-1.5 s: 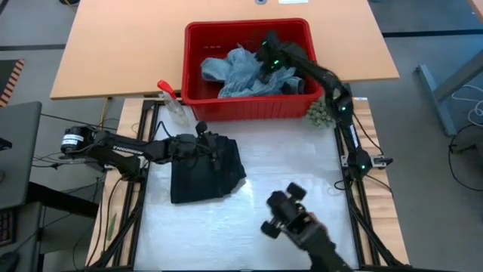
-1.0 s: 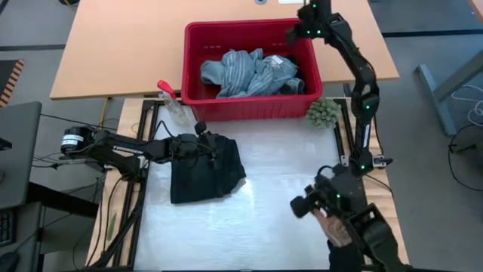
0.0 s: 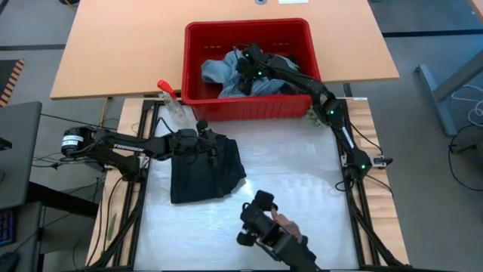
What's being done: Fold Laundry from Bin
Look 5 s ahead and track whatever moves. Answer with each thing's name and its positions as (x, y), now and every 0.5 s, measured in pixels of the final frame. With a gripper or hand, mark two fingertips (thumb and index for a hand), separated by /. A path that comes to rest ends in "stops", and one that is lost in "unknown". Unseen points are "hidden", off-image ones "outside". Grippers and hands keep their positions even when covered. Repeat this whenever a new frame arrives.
light blue jeans: (243, 76) (243, 76) (243, 75) (243, 75) (243, 75) (242, 71) (238, 54) (258, 39) (336, 49) (396, 159) (287, 170)
blue striped shirt: (258, 74) (262, 72) (267, 71) (271, 69) (272, 68) (272, 68) (270, 70) (276, 73) stops
human hand: (269, 224)/(273, 211) (274, 225)/(281, 212) (279, 225)/(288, 214) (275, 227)/(286, 215) (243, 234)/(254, 215) (253, 229)/(258, 213) (263, 231)/(267, 218) (294, 255)/(303, 240) outside outside outside
robot's left gripper: (227, 137)/(229, 144) (226, 139)/(228, 146) (227, 140)/(229, 147) (229, 138)/(230, 146) (229, 141)/(231, 148) (229, 141)/(231, 148) (229, 141)/(230, 148) (230, 140)/(231, 147) (230, 140)/(231, 147) (229, 141)/(231, 148) (226, 151)/(227, 157)
robot's right gripper: (243, 79)/(247, 70) (273, 29)/(274, 29) (282, 41)/(286, 38) (246, 46)/(253, 39) (224, 77)/(229, 68) (231, 75)/(231, 75) (238, 21)/(239, 20) outside outside (449, 59)/(449, 57) (280, 136)/(280, 136)

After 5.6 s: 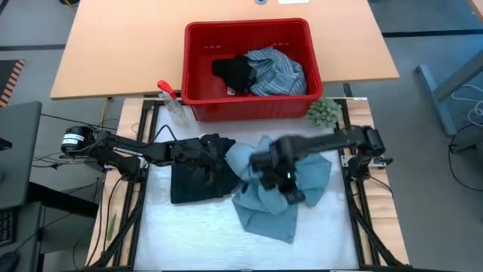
light blue jeans: (279, 187) (279, 187) (281, 187) (281, 187) (281, 187) (279, 187) (272, 189) (261, 196) (254, 200) stops
robot's left gripper: (226, 158)/(227, 164) (229, 156)/(229, 163) (239, 149)/(240, 157) (270, 145)/(271, 156) (287, 143)/(288, 157) (272, 154)/(272, 154) (245, 168)/(245, 168) (210, 208)/(210, 209) (189, 218)/(188, 226) (189, 183)/(192, 190) (196, 187)/(198, 194)
robot's right gripper: (286, 197)/(286, 196) (296, 212)/(296, 204) (308, 205)/(308, 192) (313, 199)/(317, 187) (313, 196)/(318, 185) (307, 188)/(313, 177) (309, 160)/(315, 153) (279, 167)/(285, 161) (260, 174)/(264, 166) stops

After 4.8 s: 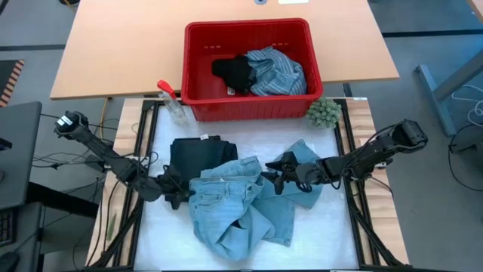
light blue jeans: (254, 201) (253, 202) (253, 203) (254, 203) (258, 204) (266, 206) stops
robot's left gripper: (194, 187)/(196, 193) (205, 194)/(205, 198) (213, 234)/(213, 234) (224, 242)/(223, 242) (227, 230)/(227, 231) (249, 212)/(248, 212) (246, 213)/(246, 213) (244, 213)/(244, 214) (242, 217)/(241, 217) (244, 214)/(243, 214) (249, 216)/(249, 216)
robot's right gripper: (260, 172)/(265, 164) (260, 172)/(265, 164) (257, 166)/(260, 156) (233, 176)/(233, 175) (264, 208)/(264, 208) (281, 211)/(281, 211) (285, 177)/(286, 176) (284, 177)/(287, 172) (280, 182)/(285, 174) (267, 187)/(267, 186) (265, 205)/(265, 204)

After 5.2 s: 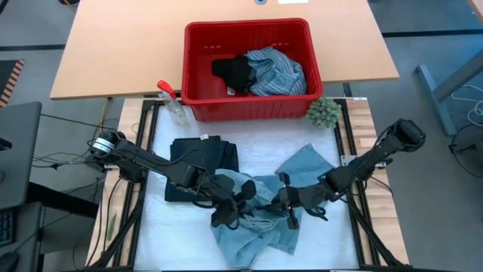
robot's left gripper: (252, 218)/(252, 218) (258, 215)/(258, 216) (253, 214)/(253, 214) (255, 212)/(255, 212) (259, 209)/(259, 210) (256, 206)/(255, 208) (256, 191)/(252, 200) (243, 196)/(238, 207) (248, 199)/(243, 211) (249, 177)/(246, 187) (244, 197)/(240, 205)
robot's right gripper: (265, 205)/(264, 205) (265, 212)/(265, 211) (265, 213)/(264, 209) (265, 214)/(263, 208) (265, 215)/(263, 208) (260, 214)/(258, 208) (260, 212)/(259, 211) (265, 220)/(265, 219) (268, 221)/(268, 220) (272, 229)/(272, 228) (268, 218)/(268, 218)

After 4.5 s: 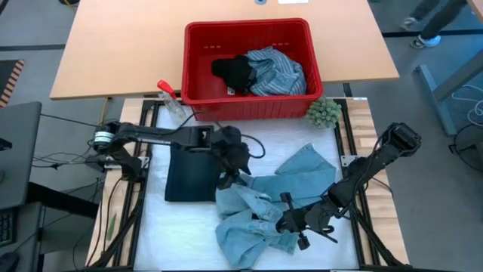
light blue jeans: (266, 206) (266, 207) (266, 207) (266, 206) (266, 206) (266, 206) (269, 206) (273, 198) (266, 180) (264, 187) (262, 194)
robot's left gripper: (249, 177)/(246, 187) (244, 197)/(240, 205) (237, 211)/(232, 219) (242, 210)/(240, 218) (246, 208)/(246, 216) (245, 204)/(246, 212) (247, 208)/(247, 208) (243, 184)/(243, 184) (232, 155)/(232, 155) (221, 187)/(221, 187) (220, 189)/(220, 189)
robot's right gripper: (272, 229)/(272, 228) (268, 218)/(268, 218) (264, 200)/(264, 200) (263, 195)/(263, 194) (263, 190)/(263, 189) (264, 189)/(264, 188) (269, 185)/(269, 183) (293, 173)/(293, 167) (289, 164)/(291, 157) (279, 156)/(278, 144) (265, 161)/(264, 152)

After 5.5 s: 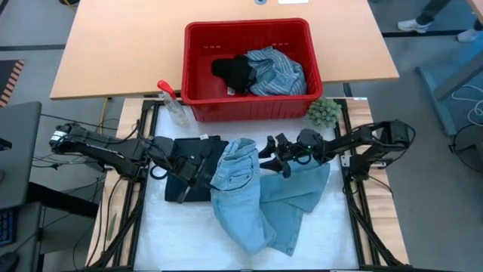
light blue jeans: (262, 194) (258, 194) (256, 194) (256, 194) (254, 177) (250, 149) (247, 121) (244, 112) (243, 116) stops
robot's left gripper: (220, 188)/(220, 188) (213, 186)/(213, 186) (213, 184)/(213, 184) (213, 184)/(213, 184) (213, 183)/(213, 183) (211, 158)/(211, 158) (207, 94)/(207, 94) (190, 68)/(190, 68) (195, 66)/(195, 66) (199, 49)/(199, 49) (196, 20)/(196, 20)
robot's right gripper: (257, 167)/(253, 159) (265, 178)/(257, 168) (258, 179)/(253, 169) (248, 178)/(242, 170) (260, 187)/(250, 178) (276, 142)/(276, 142) (276, 71)/(276, 70) (310, 33)/(310, 33) (271, 75)/(271, 75) (216, 109)/(216, 109) (223, 156)/(222, 156)

